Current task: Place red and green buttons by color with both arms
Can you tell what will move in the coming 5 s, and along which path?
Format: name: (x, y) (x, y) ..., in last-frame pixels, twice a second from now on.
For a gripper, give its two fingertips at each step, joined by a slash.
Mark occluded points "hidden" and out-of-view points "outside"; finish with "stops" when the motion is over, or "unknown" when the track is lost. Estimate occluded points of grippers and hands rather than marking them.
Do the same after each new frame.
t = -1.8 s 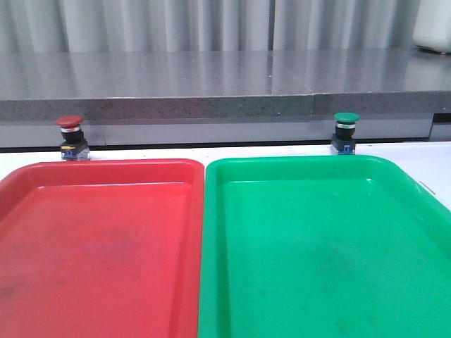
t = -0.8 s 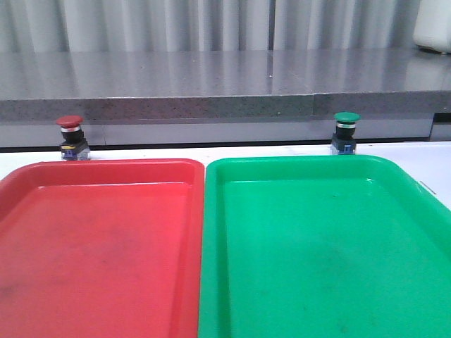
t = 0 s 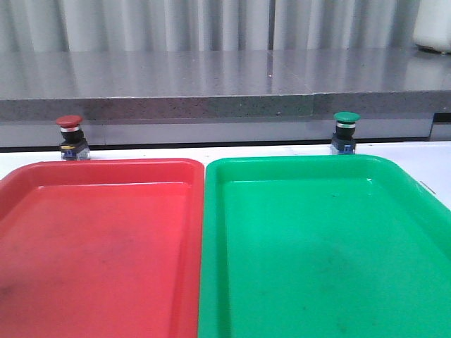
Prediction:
red push button: (73, 139) (73, 139) (73, 139) (67, 114) (46, 129) (21, 178) (54, 202) (62, 213) stops
robot's left gripper: outside (3, 78)/(52, 78) (57, 117)/(97, 118) (66, 117)/(87, 118) outside/(24, 31) (9, 143)/(40, 142) (59, 177)/(87, 177) (52, 180)/(96, 180) outside/(29, 62) outside outside

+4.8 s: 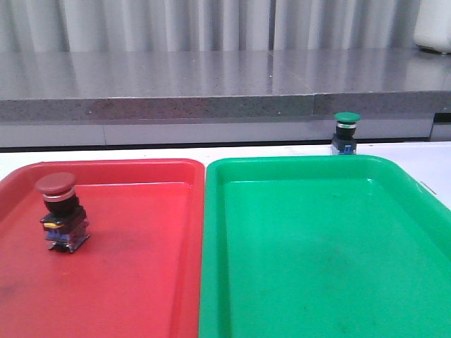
green push button: (345, 134) (345, 134) (345, 134) (345, 134) (345, 134) (348, 127) (360, 102) (367, 122) (351, 194) (345, 207) (345, 208)
robot's right gripper: outside outside outside (381, 79)/(430, 80) (328, 117)/(365, 117) (327, 129)/(348, 129) (340, 74)/(362, 74) (332, 109)/(360, 105) (309, 186)/(334, 177) (308, 197)/(333, 189) (303, 199)/(337, 187)

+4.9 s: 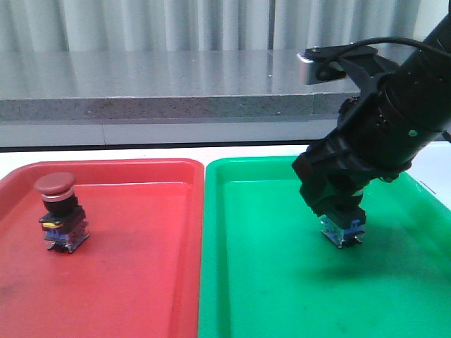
robot's right gripper: (305, 198)/(336, 188) (312, 149)/(349, 139) (411, 55)/outside outside stops

